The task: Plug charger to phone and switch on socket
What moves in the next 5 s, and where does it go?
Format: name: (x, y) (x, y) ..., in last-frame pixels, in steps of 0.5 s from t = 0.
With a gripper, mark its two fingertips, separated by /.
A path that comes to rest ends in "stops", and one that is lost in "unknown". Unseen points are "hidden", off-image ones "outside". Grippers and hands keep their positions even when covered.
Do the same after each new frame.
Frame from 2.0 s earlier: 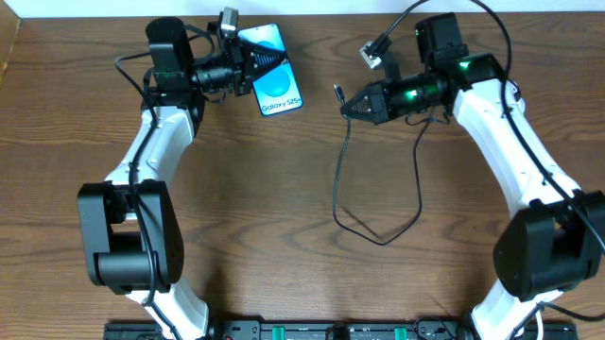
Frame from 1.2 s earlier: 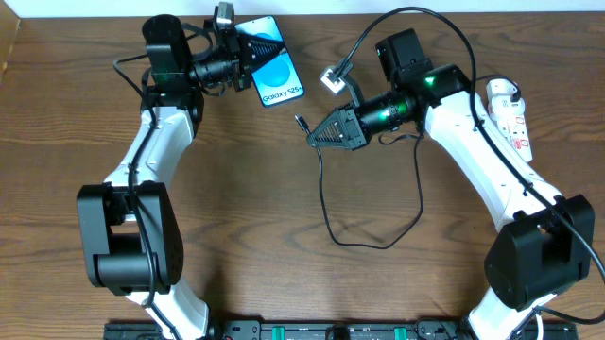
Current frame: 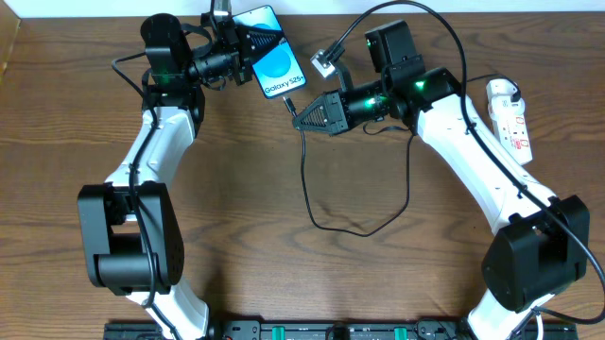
Galaxy smartphone with blue screen: (268, 52) (268, 51) (268, 50) (268, 49) (266, 49) (265, 48) (263, 47) (264, 49) (269, 63) (278, 99) (320, 130)
black charger cable: (384, 157) (384, 156) (385, 155) (378, 153) (378, 153) (377, 153) (378, 153) (378, 154) (378, 159) (378, 178) (392, 192)
left gripper: (285, 34)/(283, 40) (284, 33)/(282, 39) (283, 32)/(281, 38) (281, 31)/(279, 37) (280, 31)/(278, 36) (280, 30)/(278, 36) (279, 30)/(277, 36) (280, 32)/(278, 37) (286, 47)/(283, 53) (292, 87)/(289, 91) (337, 122)/(334, 126)
right gripper: (292, 123)/(295, 127) (294, 119)/(297, 123) (295, 116)/(298, 120) (288, 114)/(291, 118) (288, 114)/(291, 117) (287, 112)/(290, 116) (287, 110)/(290, 114) (287, 110)/(290, 113) (296, 106)/(299, 111) (340, 114)/(342, 119) (389, 113)/(390, 118)

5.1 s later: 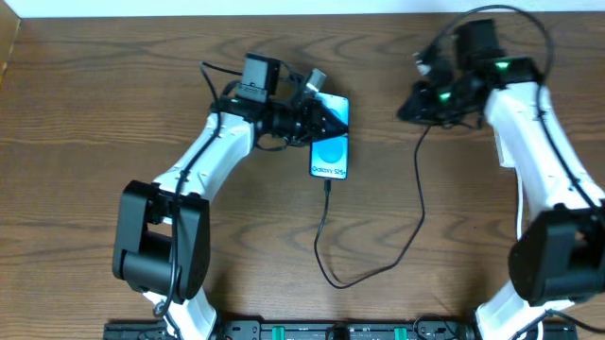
Galaxy smartphone with blue screen: (330, 136) (330, 136) (320, 131) (306, 124) stops
left gripper: (348, 128)/(345, 132) (347, 128)/(345, 132) (338, 123)/(335, 127) (323, 116)/(321, 120) stops
right gripper: (398, 112)/(400, 117) (494, 104)/(496, 108) (547, 112)/(549, 115) (551, 113)/(553, 116) (535, 110)/(537, 113) (526, 113)/(528, 115) (524, 113)/(526, 116) (520, 116)/(522, 118) stops

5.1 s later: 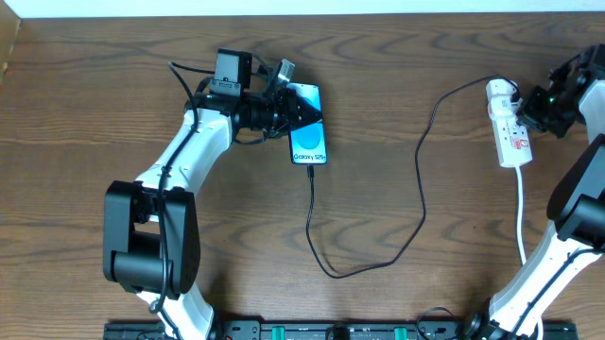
Galaxy smartphone with blue screen: (305, 124) (305, 124) (305, 124) (305, 117) (307, 130) (308, 139) (306, 146) (305, 148) (297, 149) stops
left gripper: (322, 115)/(320, 120) (322, 115)/(320, 120) (322, 115)/(320, 120) (322, 109)/(320, 113) (322, 123)/(320, 127) (322, 134)/(319, 138) (321, 139)/(322, 141) (320, 138)/(325, 141) (312, 136)/(319, 141) (308, 131)/(311, 137) (294, 127)/(296, 134)
right gripper: (516, 116)/(518, 120) (545, 105)/(547, 108) (575, 94)/(577, 97) (569, 94)/(571, 97) (516, 89)/(517, 93) (478, 89)/(480, 93) (461, 90)/(463, 94) (459, 90)/(461, 94) (459, 90)/(461, 94) (460, 92)/(462, 97) (462, 94)/(464, 99)

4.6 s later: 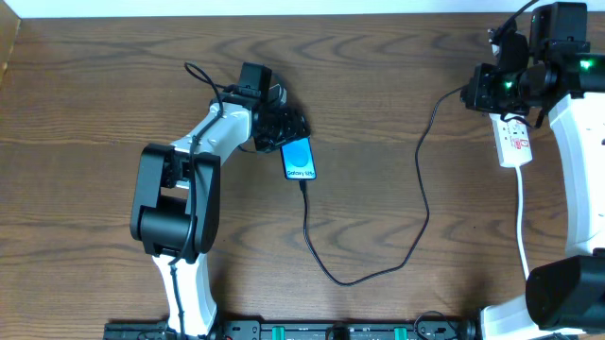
left gripper: (307, 130)/(309, 136) (291, 126)/(293, 133) (270, 107)/(273, 131) (249, 88)/(252, 128) (242, 80)/(244, 127) (243, 80)/(245, 127) (243, 80)/(246, 127) (243, 80)/(246, 127) (243, 80)/(246, 127) (243, 80)/(246, 127) (240, 89)/(243, 137)
right gripper: (460, 93)/(462, 97) (462, 94)/(464, 99) (467, 102)/(474, 116) (473, 109)/(484, 132) (469, 122)/(484, 154) (472, 120)/(484, 155) (467, 132)/(490, 157) (454, 162)/(497, 169) (443, 188)/(502, 180) stops

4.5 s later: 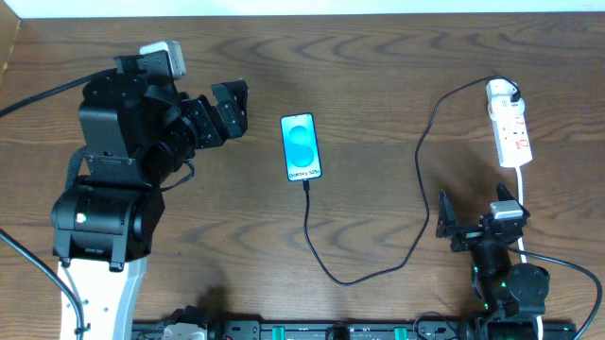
left gripper: (243, 80)/(246, 127) (240, 89)/(243, 137) (238, 99)/(240, 146) (235, 108)/(237, 156) (199, 142)/(234, 166) (173, 175)/(232, 180) (179, 186)/(234, 191) stops

